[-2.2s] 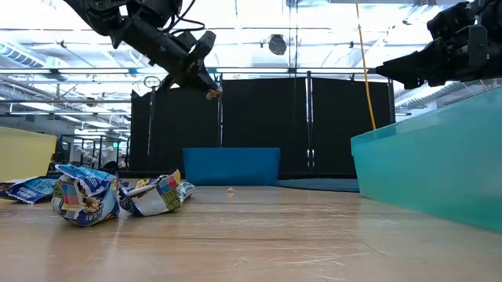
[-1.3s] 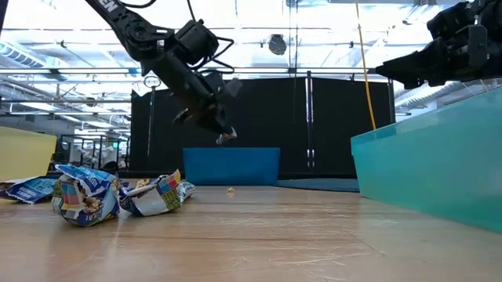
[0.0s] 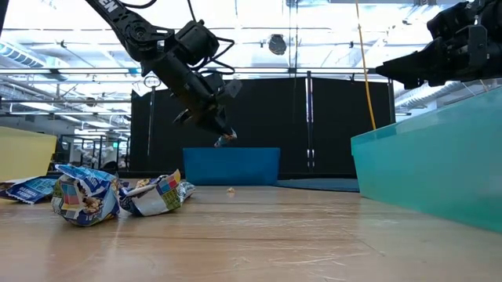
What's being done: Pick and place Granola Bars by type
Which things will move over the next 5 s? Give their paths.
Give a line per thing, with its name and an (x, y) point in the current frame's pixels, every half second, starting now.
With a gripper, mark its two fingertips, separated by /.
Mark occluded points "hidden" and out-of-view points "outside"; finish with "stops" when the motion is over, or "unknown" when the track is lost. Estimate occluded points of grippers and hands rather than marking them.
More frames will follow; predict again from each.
robot's left gripper: (234, 134)/(234, 134) (233, 135)/(236, 133) (234, 135)/(238, 133) (234, 135)/(238, 133) (229, 140)/(239, 134) (232, 141)/(244, 132) (231, 106)/(236, 86) (145, 140)/(161, 125) (113, 156)/(133, 148) (92, 191)/(113, 189) (95, 200)/(112, 199)

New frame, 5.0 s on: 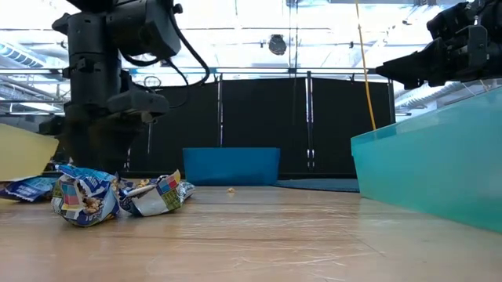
blue trail mix packet: (49, 188) (48, 124) (47, 61) (28, 31) hidden hidden hidden hidden hidden hidden hidden
blue and white trail mix packet: (155, 195) (155, 195) (155, 195) (155, 195) (155, 195) (155, 195) (155, 195) (155, 195) (154, 196) (153, 197) (140, 183)
blue raisin trail mix packet: (85, 196) (85, 196) (85, 196) (85, 196) (85, 196) (85, 196) (85, 196) (85, 196) (85, 196) (85, 196) (50, 196)
robot's left gripper: (96, 200)/(112, 199) (136, 188)/(137, 188) (139, 88)/(139, 88) outside outside outside (175, 39)/(183, 31) (221, 68)/(225, 63) (210, 100)/(211, 85) (194, 186)/(194, 185) (161, 173)/(161, 173)

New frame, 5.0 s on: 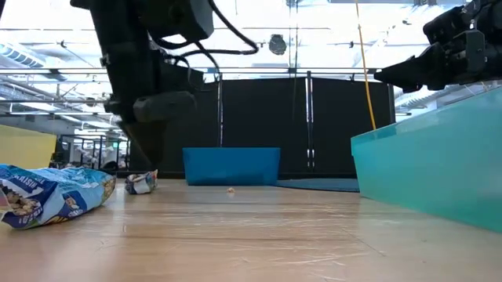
blue and white trail mix packet: (140, 183) (140, 183) (137, 183) (130, 183) (115, 183) (114, 183) (117, 182) (119, 181) (128, 174) (106, 116) (43, 64)
robot's left gripper: (161, 173)/(161, 173) (158, 149)/(160, 149) (146, 175)/(171, 174) (129, 177)/(153, 178) (111, 178)/(133, 180) (100, 176)/(122, 179) (96, 173)/(116, 177) (102, 187)/(122, 189) (129, 184)/(130, 185) (127, 120)/(128, 120) outside

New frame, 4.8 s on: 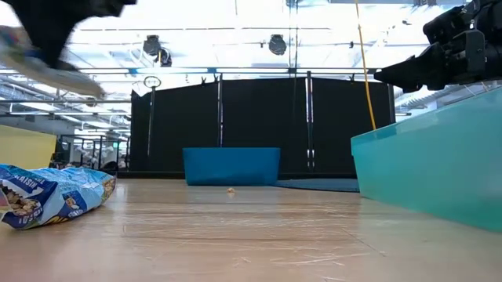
blue raisin trail mix packet: (50, 196) (50, 196) (50, 196) (50, 196) (53, 196) (126, 186) (125, 183) (108, 185) (108, 185) (108, 185) (146, 181)
robot's left gripper: (46, 73)/(48, 74) outside outside (93, 70)/(100, 55) (56, 176)/(56, 176) (119, 186)/(119, 186) (137, 176)/(137, 176) (126, 180)/(125, 180) (136, 162)/(135, 162) (55, 178)/(53, 178) (173, 185)/(172, 185)

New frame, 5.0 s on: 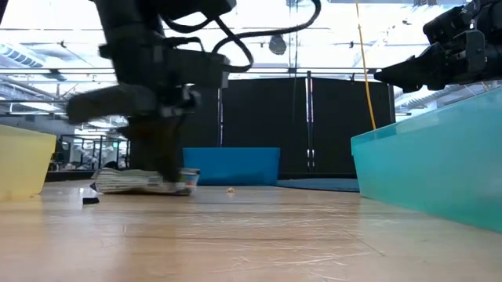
blue raisin trail mix packet: (146, 181) (148, 181) (148, 181) (148, 181) (148, 180) (149, 142) (61, 50) hidden hidden hidden hidden
robot's left gripper: (173, 185)/(172, 185) (181, 182)/(179, 185) (185, 165)/(181, 172) (184, 179)/(184, 187) (181, 182)/(181, 187) (182, 164)/(182, 164) (115, 52)/(115, 52) outside outside outside outside

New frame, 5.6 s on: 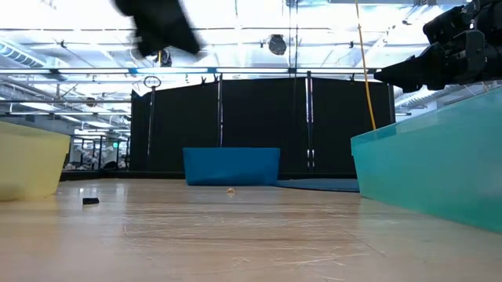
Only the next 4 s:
robot's left gripper: (199, 62)/(201, 55) (246, 71)/(247, 67) (181, 62)/(179, 58) (140, 60)/(137, 57) (126, 71)/(123, 68) (127, 81)/(124, 78) (126, 88)/(123, 86) stops

